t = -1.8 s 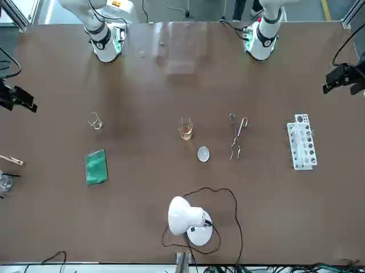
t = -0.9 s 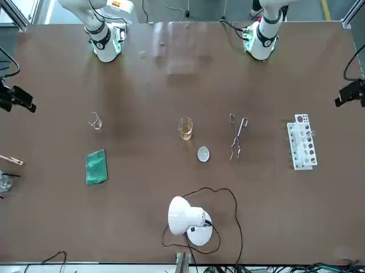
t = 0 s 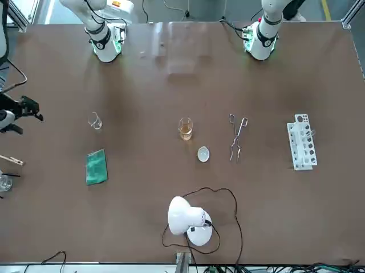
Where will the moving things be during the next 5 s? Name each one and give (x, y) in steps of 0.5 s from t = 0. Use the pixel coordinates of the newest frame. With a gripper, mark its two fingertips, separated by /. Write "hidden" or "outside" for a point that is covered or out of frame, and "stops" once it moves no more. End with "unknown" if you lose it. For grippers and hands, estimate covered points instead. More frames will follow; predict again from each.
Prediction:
left gripper: (43, 119)/(22, 133) (45, 113)/(31, 134) (59, 112)/(49, 132) (73, 111)/(66, 131) (83, 110)/(78, 129) (87, 109)/(83, 129) (89, 110)/(86, 129) (93, 111)/(89, 130) (97, 111)/(94, 131) (99, 112)/(96, 132) (100, 113)/(98, 133)
right gripper: outside outside outside (326, 119)/(332, 141) (319, 123)/(325, 144) (309, 126)/(314, 145) (305, 129)/(309, 144) (304, 132)/(306, 143) (303, 134)/(305, 141) stops

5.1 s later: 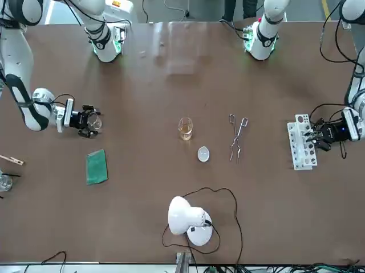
small clear glass beaker: (95, 121) (95, 121) (95, 121) (95, 121) (94, 121) (96, 121) (103, 123) (111, 124) (119, 125) (130, 126) (140, 128)
glass test tube: (307, 135) (309, 134) (310, 134) (312, 133) (315, 132) (315, 132) (294, 136) (273, 141) (252, 142) (232, 138) (213, 133)
left gripper: (100, 113)/(98, 133) (102, 114)/(100, 133) (103, 115)/(102, 132) (104, 117)/(103, 130) (103, 119)/(102, 129) (104, 121)/(103, 129) (112, 122)/(111, 131) (119, 123)/(118, 132) (128, 125)/(127, 133) (138, 126)/(136, 135) (148, 127)/(146, 136)
right gripper: (305, 135)/(306, 140) (307, 134)/(308, 139) (308, 132)/(309, 138) (309, 131)/(310, 137) (312, 129)/(313, 135) (311, 129)/(312, 135) (290, 134)/(291, 141) (269, 140)/(269, 146) (249, 141)/(249, 148) (229, 136)/(229, 143) (209, 132)/(209, 138)

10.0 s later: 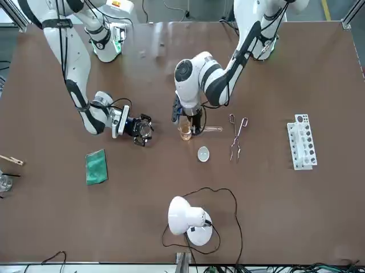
small clear glass beaker: (145, 130) (145, 130) (145, 130) (145, 130) (145, 130) (145, 130) (145, 130) (145, 130) (146, 130) (151, 127) (158, 123)
glass test tube: (205, 129) (203, 126) (202, 125) (201, 124) (203, 124) (204, 123) (204, 123) (203, 124) (220, 137) (247, 144) (277, 146)
left gripper: (153, 129)/(152, 138) (153, 129)/(152, 138) (153, 129)/(152, 138) (153, 129)/(152, 138) (153, 129)/(152, 138) (153, 129)/(152, 138) (153, 129)/(152, 138) (153, 129)/(152, 138) (154, 129)/(152, 138) (159, 127)/(157, 135) (166, 122)/(165, 131)
right gripper: (197, 126)/(197, 132) (195, 123)/(195, 129) (194, 122)/(194, 128) (193, 121)/(193, 127) (195, 123)/(195, 128) (196, 122)/(196, 127) (196, 122)/(196, 128) (195, 123)/(195, 128) (211, 136)/(212, 142) (240, 143)/(241, 150) (275, 145)/(275, 152)

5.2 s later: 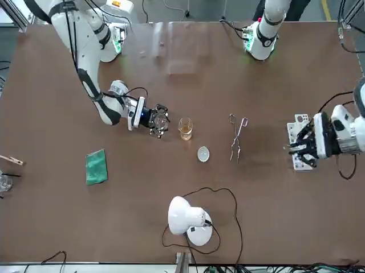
small clear glass beaker: (161, 121) (169, 114) (177, 109) (183, 107) (186, 106) (187, 106) (188, 107) stops
glass test tube: (290, 147) (317, 141) (316, 137) (316, 130) (315, 128) (313, 130) (312, 131) (310, 133) (308, 134) stops
left gripper: (169, 121)/(168, 130) (178, 113)/(176, 123) (185, 106)/(183, 116) (191, 103)/(189, 113) (194, 101)/(192, 111) (195, 101)/(193, 110) stops
right gripper: (289, 146)/(289, 152) (315, 138)/(316, 145) (313, 134)/(314, 140) (314, 126)/(315, 132) (314, 123)/(315, 130) (313, 125)/(314, 131) (312, 127)/(313, 133) (308, 129)/(309, 135) (306, 132)/(307, 137) (304, 134)/(306, 140) (303, 135)/(305, 140)

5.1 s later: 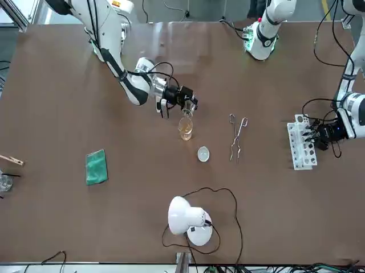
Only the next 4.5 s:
right gripper: (303, 135)/(305, 140) (304, 131)/(309, 146) (308, 128)/(315, 149) (321, 124)/(330, 146) (328, 124)/(336, 149) (320, 128)/(329, 154) (304, 127)/(316, 153) (291, 126)/(307, 152) (292, 131)/(310, 153) (294, 135)/(314, 152)

